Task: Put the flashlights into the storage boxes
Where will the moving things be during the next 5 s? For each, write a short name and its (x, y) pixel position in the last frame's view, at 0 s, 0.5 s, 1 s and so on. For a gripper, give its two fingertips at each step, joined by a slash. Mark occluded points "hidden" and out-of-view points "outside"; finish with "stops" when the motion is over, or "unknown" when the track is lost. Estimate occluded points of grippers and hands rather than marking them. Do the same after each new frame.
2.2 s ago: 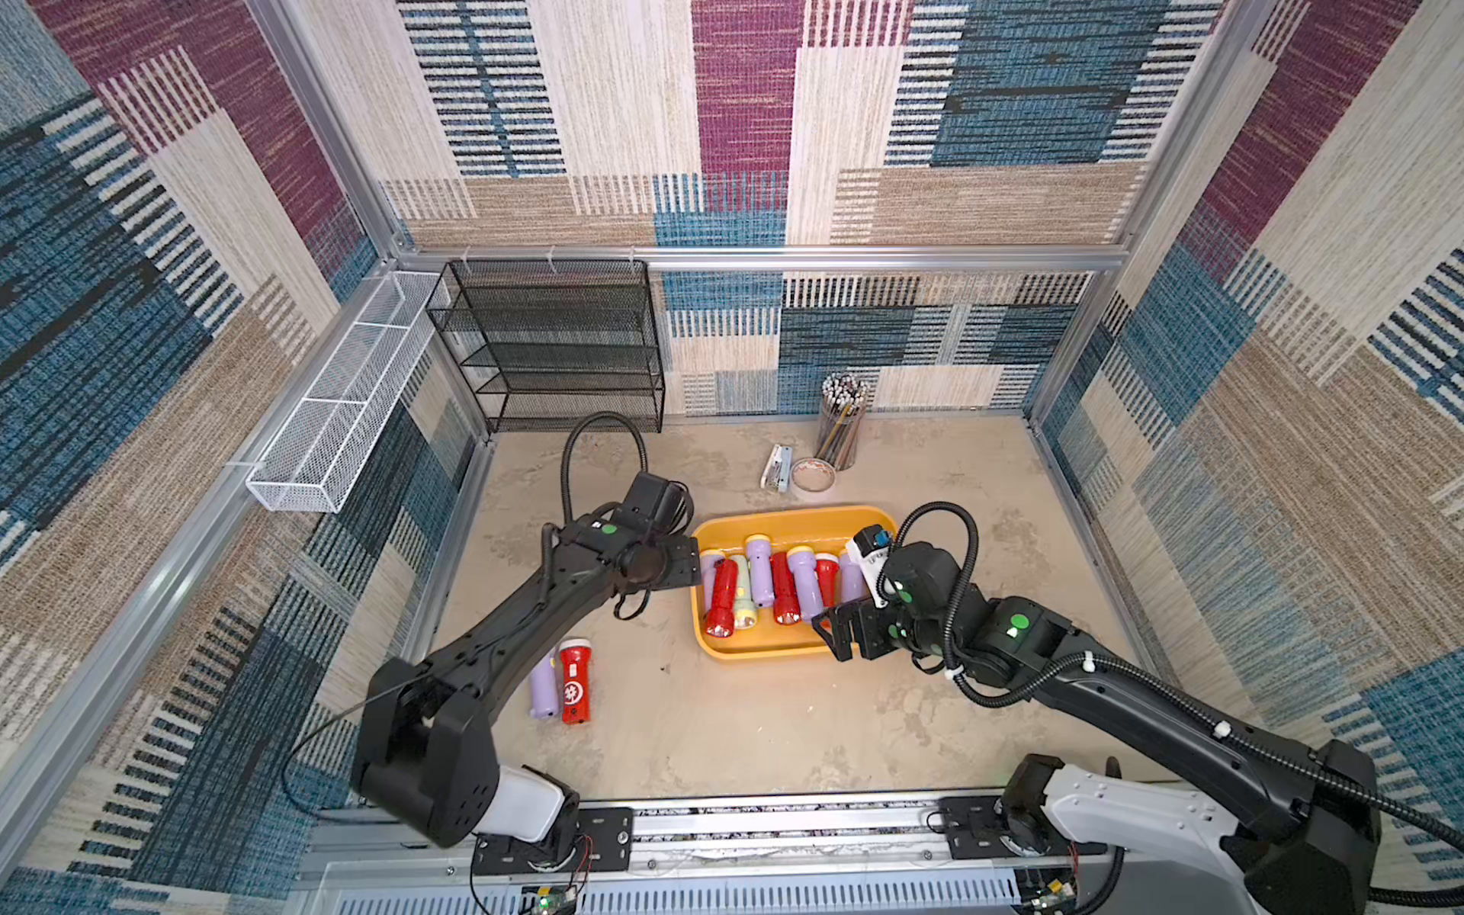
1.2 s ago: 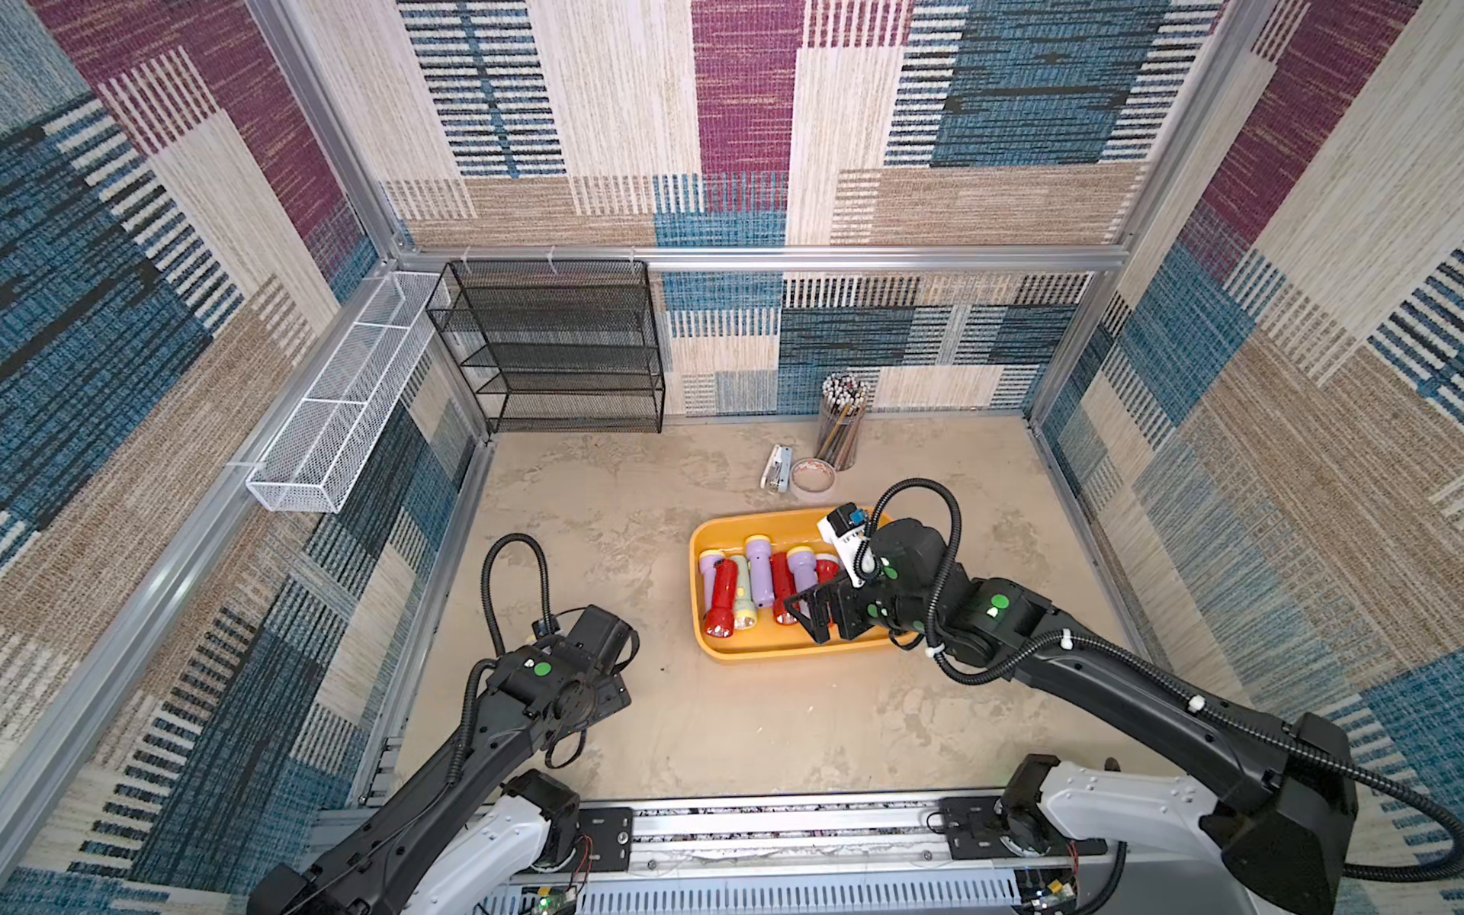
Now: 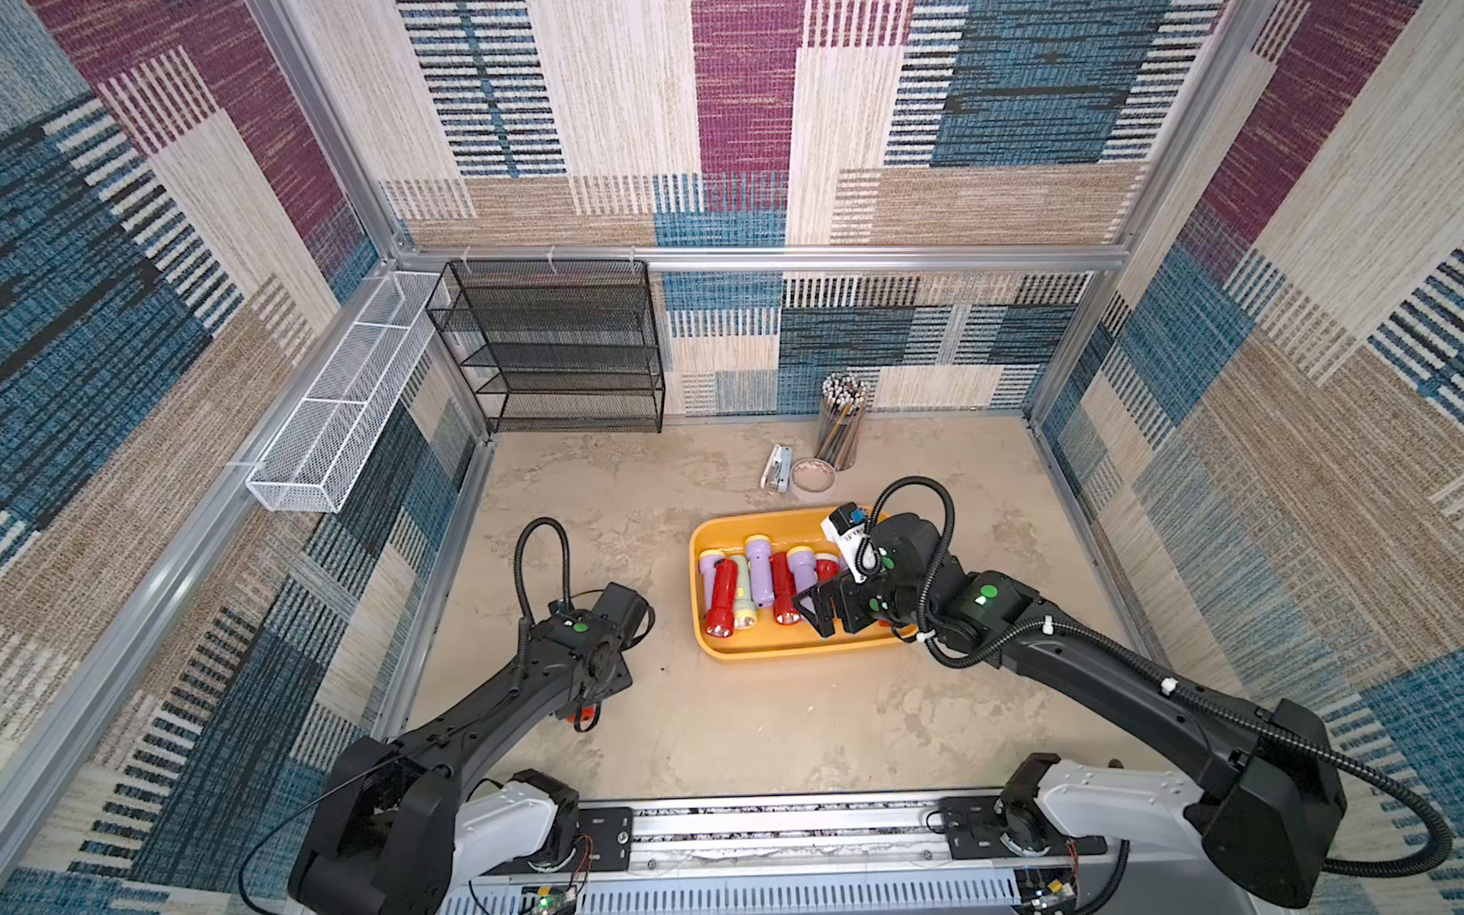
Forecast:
red flashlight with white head: (581, 682) (593, 676) (610, 657) (654, 622) (728, 591) (755, 586) stops
robot's left gripper: (567, 696)/(606, 678) (584, 692)/(612, 679) (599, 677)/(619, 667) (640, 626)/(661, 617) (733, 581)/(755, 578) (751, 597)/(772, 595) (746, 592)/(770, 591) (737, 585)/(770, 584) (605, 647)/(647, 638) (546, 703)/(594, 682) (531, 711)/(583, 681)
robot's right gripper: (793, 602)/(841, 579) (795, 601)/(842, 578) (798, 600)/(845, 577) (804, 598)/(852, 576) (819, 592)/(868, 571) (828, 595)/(879, 575) (828, 596)/(879, 577) (828, 595)/(880, 576) (815, 602)/(863, 582) (804, 605)/(848, 583) (797, 611)/(839, 587)

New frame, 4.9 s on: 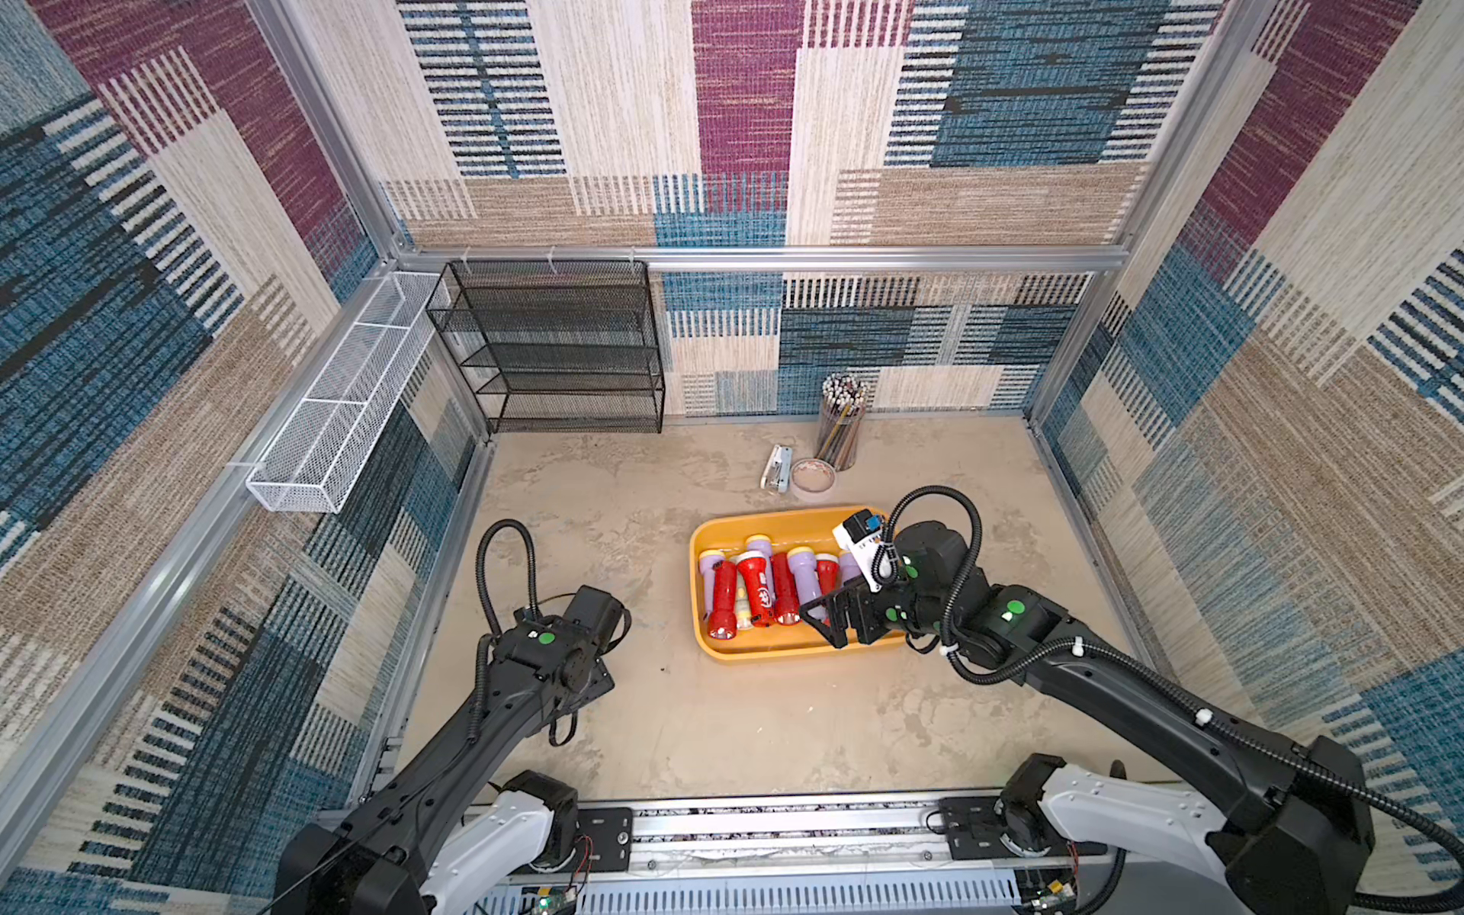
purple flashlight: hidden hidden hidden hidden hidden (554, 657) (562, 649) (583, 638) (622, 622) (685, 602) (764, 581)
robot's left gripper: (533, 710)/(584, 682) (527, 716)/(578, 682) (536, 725)/(582, 688) (551, 702)/(587, 673) (554, 695)/(592, 665) (548, 681)/(588, 654) (563, 665)/(587, 648) (567, 663)/(587, 649) (605, 650)/(625, 639) (698, 595)/(721, 589) (761, 590)/(783, 587)
robot's right gripper: (800, 612)/(843, 588) (797, 609)/(840, 585) (800, 610)/(843, 586) (802, 610)/(846, 586) (802, 605)/(847, 582) (802, 602)/(847, 580) (803, 602)/(850, 580) (802, 599)/(849, 578) (808, 601)/(856, 581) (824, 596)/(876, 579) (838, 595)/(892, 580)

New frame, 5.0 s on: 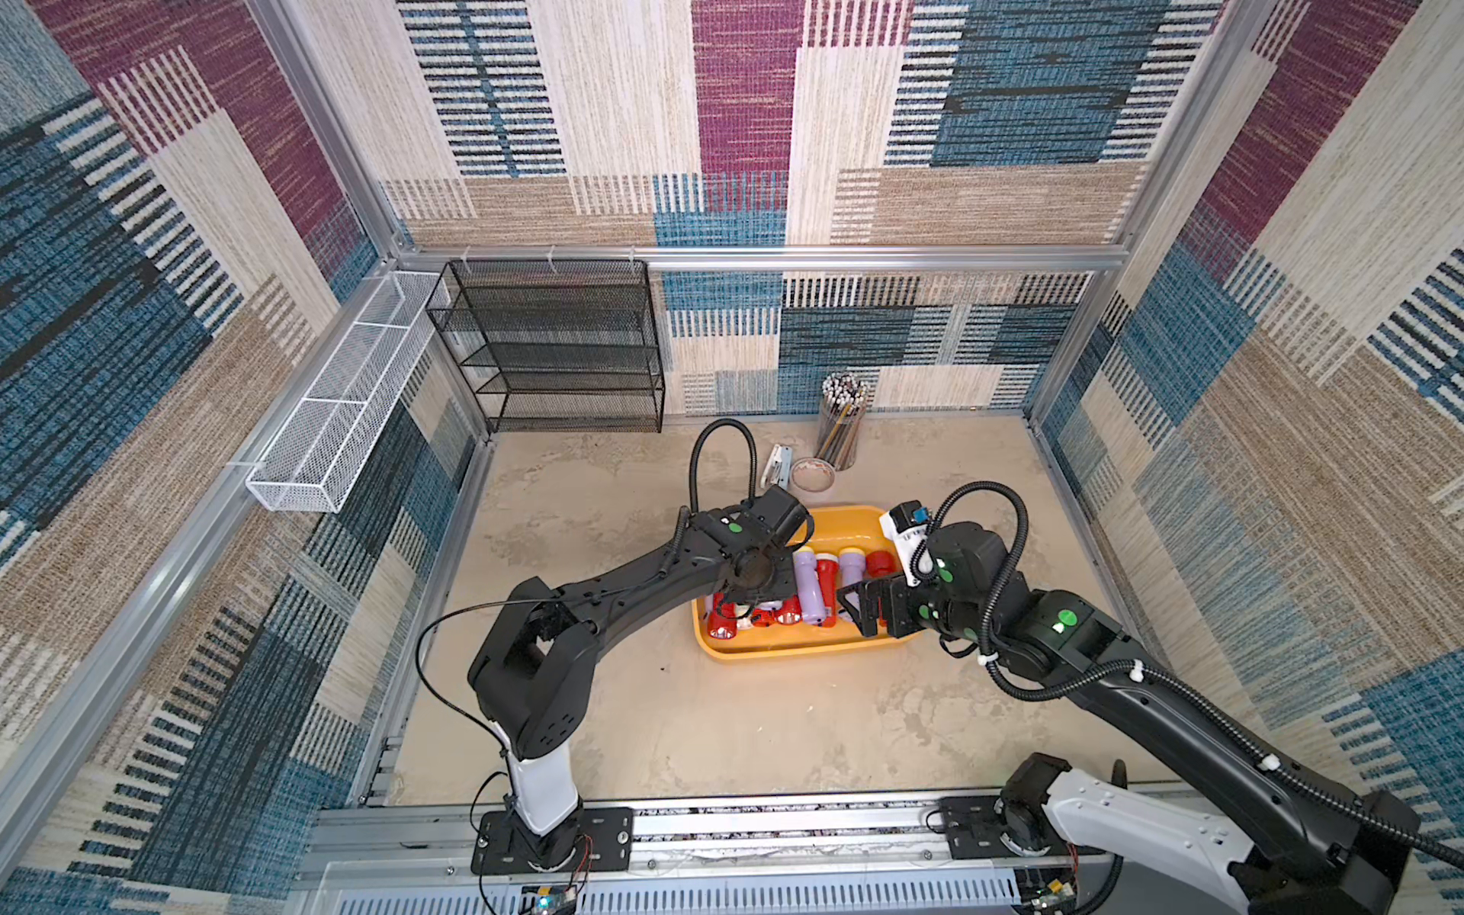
robot's left gripper: (762, 590)/(783, 587) (772, 593)/(794, 589) (768, 592)/(803, 585) (743, 585)/(794, 577) (637, 578)/(700, 567) (578, 570)/(639, 563) (537, 562)/(598, 553) (534, 566)/(594, 558) (542, 561)/(599, 554) (547, 552)/(603, 547) (549, 552)/(605, 546)
robot's right gripper: (838, 595)/(892, 580) (845, 600)/(899, 585) (849, 603)/(904, 588) (848, 603)/(902, 588) (843, 581)/(900, 570) (895, 550)/(954, 556) (934, 539)/(995, 551) (948, 534)/(1010, 545) (946, 523)/(1006, 530) (939, 535)/(999, 535) (937, 534)/(996, 532)

